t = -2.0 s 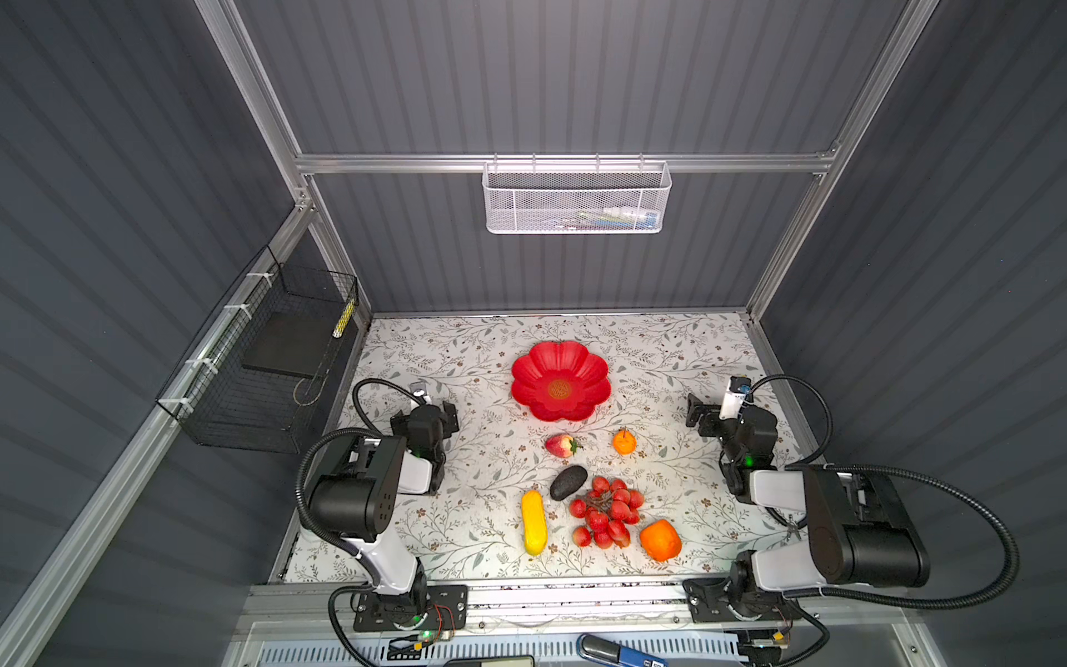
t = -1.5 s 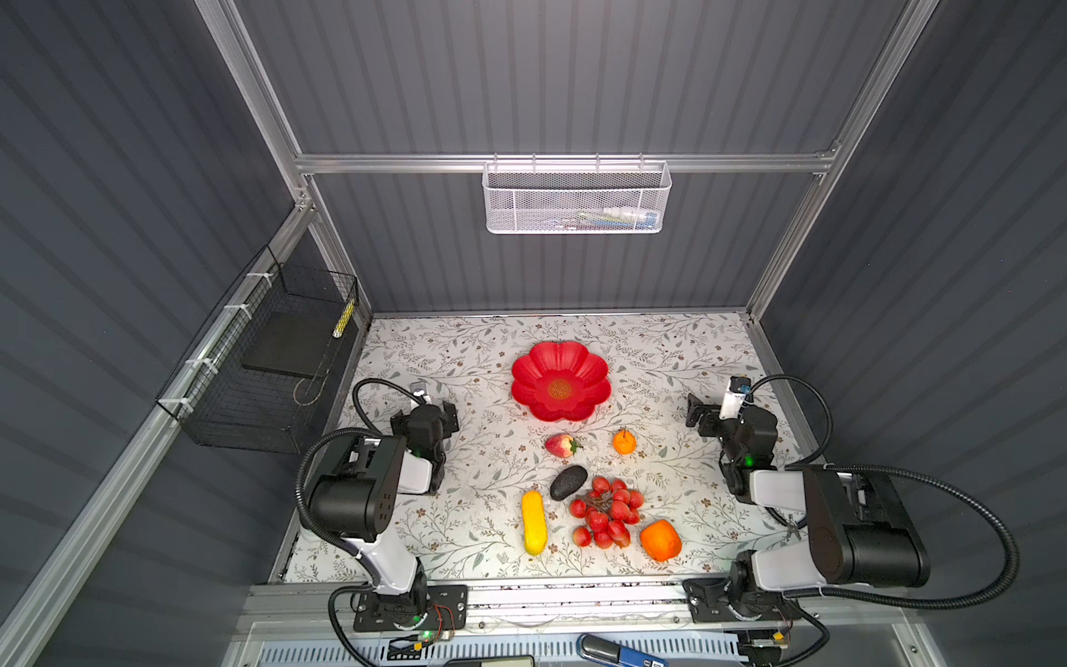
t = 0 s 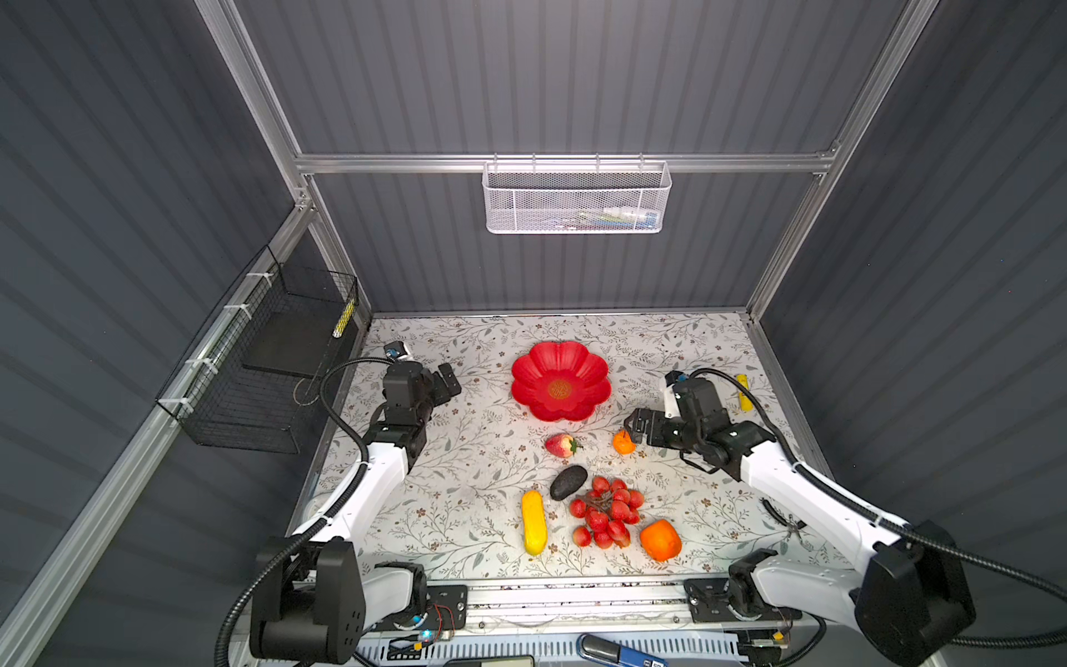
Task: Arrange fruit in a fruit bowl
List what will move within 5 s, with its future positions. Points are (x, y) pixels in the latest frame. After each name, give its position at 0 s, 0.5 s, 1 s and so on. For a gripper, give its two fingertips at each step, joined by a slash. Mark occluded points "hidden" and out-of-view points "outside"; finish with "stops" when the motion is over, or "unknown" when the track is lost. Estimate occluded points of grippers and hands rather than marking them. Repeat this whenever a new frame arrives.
small orange tangerine: (624, 442) (623, 443) (622, 444) (622, 447) (619, 452) (609, 414) (568, 374) (544, 385) stops
long yellow fruit: (533, 522) (533, 522) (533, 522) (533, 522) (533, 522) (533, 522) (533, 522) (533, 522) (533, 522) (530, 513) (567, 385)
robot's left gripper: (409, 382)/(448, 367) (414, 382)/(452, 366) (415, 383)/(453, 367) (416, 388)/(454, 372) (418, 391)/(455, 374) (421, 398)/(458, 381) (459, 428)/(494, 415) (502, 477)/(540, 472) (516, 504)/(543, 503) (520, 492)/(536, 493) (561, 363)/(575, 364)
robot's right gripper: (625, 419)/(660, 422) (608, 423)/(638, 426) (609, 429)/(629, 430) (604, 413)/(635, 414) (603, 439)/(625, 438) (601, 398)/(615, 397) (558, 361)/(572, 359) (555, 350)/(583, 347) (612, 338)/(646, 340) (629, 350)/(663, 355) (652, 395)/(688, 400)

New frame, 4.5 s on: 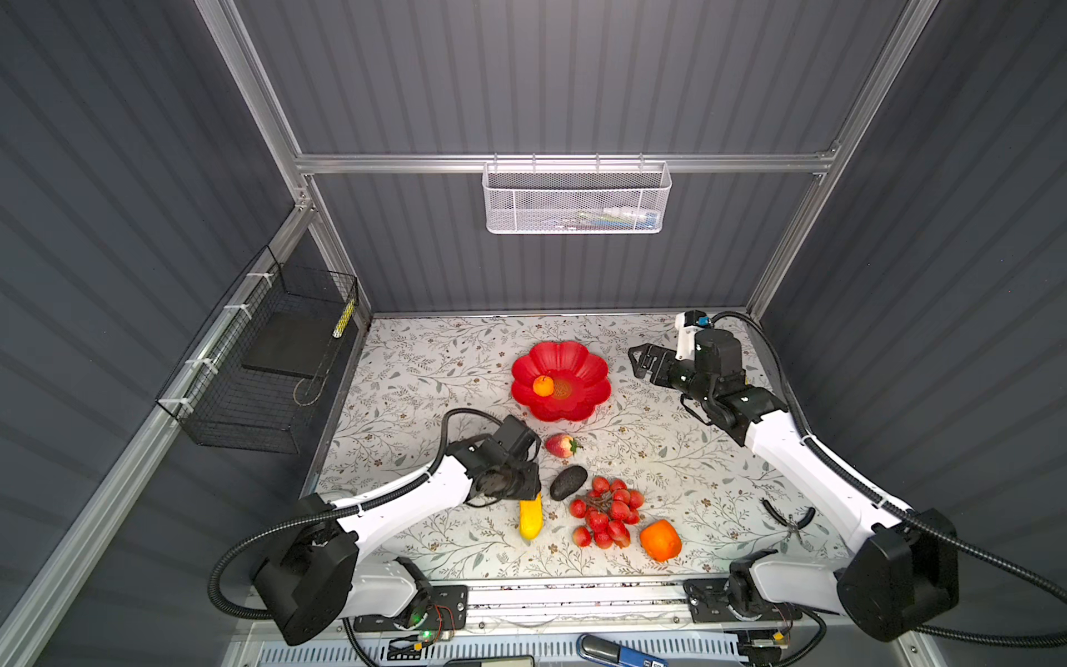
long yellow fruit: (530, 512) (567, 385) stops
red strawberry: (562, 445) (562, 445) (562, 445) (562, 445) (562, 445) (560, 444) (586, 415) (600, 386) (587, 379) stops
robot's left gripper: (522, 486)/(538, 486) (563, 360)/(578, 361) (559, 372)/(584, 374) (530, 309)/(571, 310) (454, 379)/(499, 371) (445, 388)/(490, 377) (445, 388)/(490, 377) (465, 399)/(508, 393) (502, 433)/(540, 433) (533, 463)/(570, 470) (554, 470)/(577, 476)
robot's right gripper: (630, 350)/(664, 355) (653, 399)/(689, 405) (649, 428)/(685, 433) (583, 424)/(617, 418) (548, 431)/(580, 422) (545, 444)/(569, 437) (558, 434)/(574, 429) (593, 382)/(609, 380) (577, 375)/(596, 371) (593, 353)/(624, 352) (627, 353)/(662, 355)

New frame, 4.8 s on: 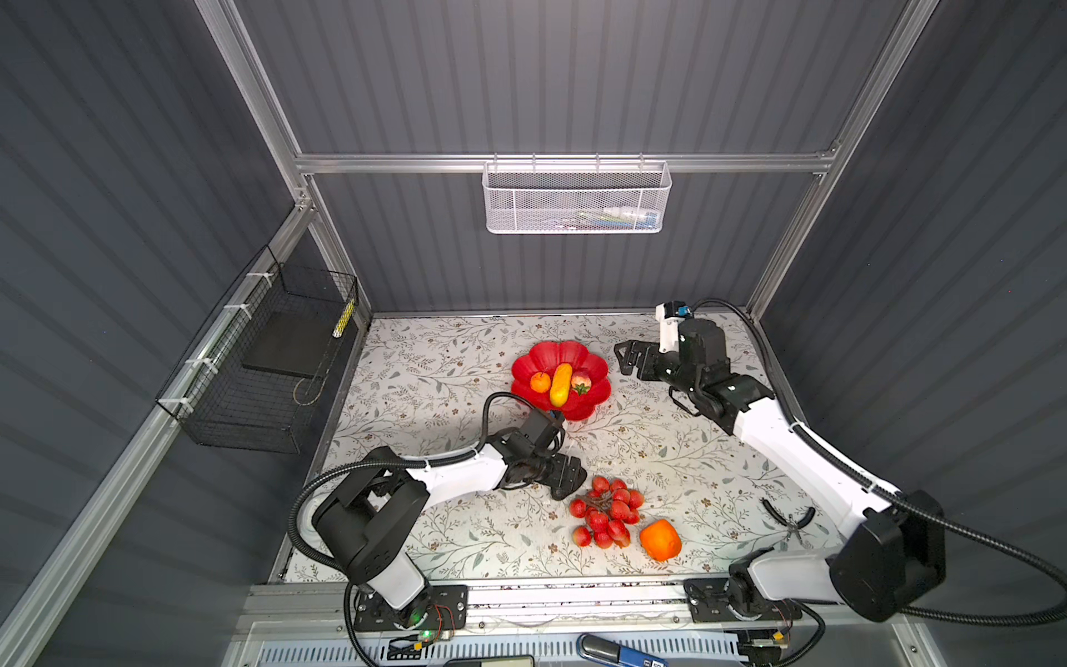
dark avocado: (568, 482) (553, 471) (545, 412) (562, 405) stops
large orange: (660, 540) (660, 540) (660, 540) (660, 540) (660, 540) (660, 540) (663, 537) (646, 434) (600, 375) (592, 378) (587, 384)
robot's left gripper: (546, 467)/(580, 476) (550, 461)/(565, 465) (545, 390)/(561, 393) (570, 382)/(584, 387) (566, 368)/(598, 378) (497, 314)/(539, 311) (459, 364)/(499, 353) (451, 376)/(491, 364) (462, 403)/(499, 397) (484, 429)/(516, 423) (514, 447)/(547, 447)
robot's right gripper: (616, 346)/(650, 346) (631, 353)/(667, 356) (643, 365)/(679, 369) (656, 418)/(694, 425) (645, 495)/(687, 496) (632, 533)/(675, 534) (643, 533)/(667, 534) (633, 431)/(657, 434) (584, 367)/(605, 367) (580, 377)/(600, 377) (582, 364)/(611, 366)

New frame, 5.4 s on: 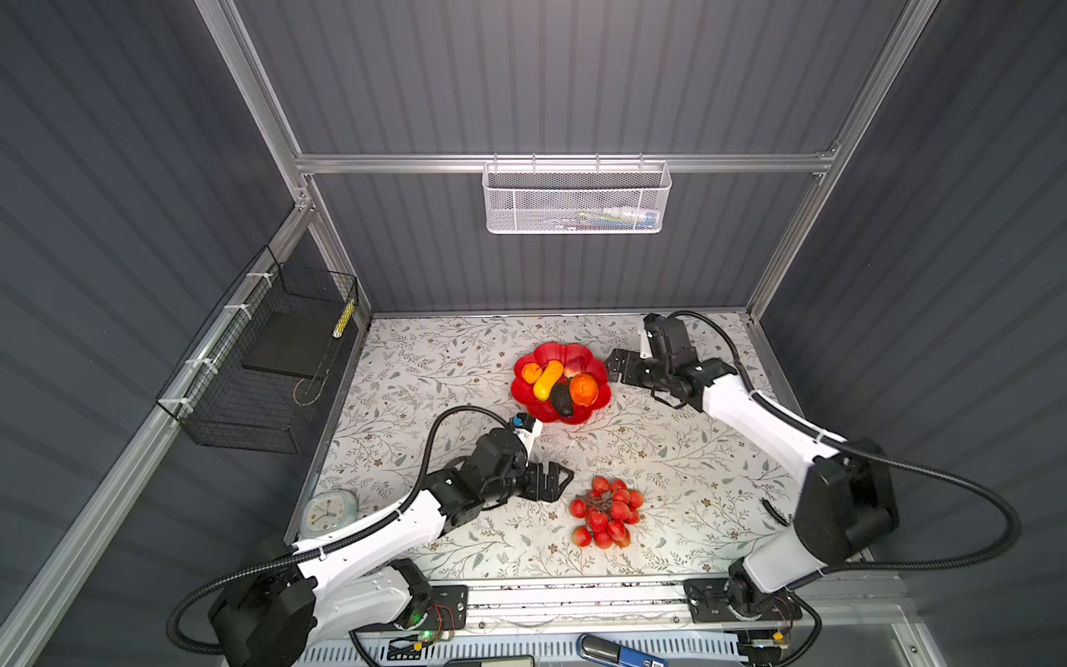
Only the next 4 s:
bunch of red grapes: (605, 512) (605, 512) (605, 511) (598, 492) (577, 417) (560, 363) (553, 367) stops
robot's left gripper: (537, 467)/(572, 475) (570, 482)/(599, 493) (585, 497)/(601, 504) (585, 480)/(588, 481) (556, 356)/(559, 356) (545, 364)/(553, 363) (511, 353)/(545, 351) (416, 388)/(461, 383) (398, 426)/(437, 417)
robot's right gripper: (604, 361)/(638, 365) (637, 390)/(673, 398) (645, 394)/(681, 404) (649, 394)/(685, 404) (657, 391)/(693, 401) (662, 398)/(698, 408) (679, 390)/(719, 399) (717, 397)/(757, 410) (693, 393)/(734, 396)

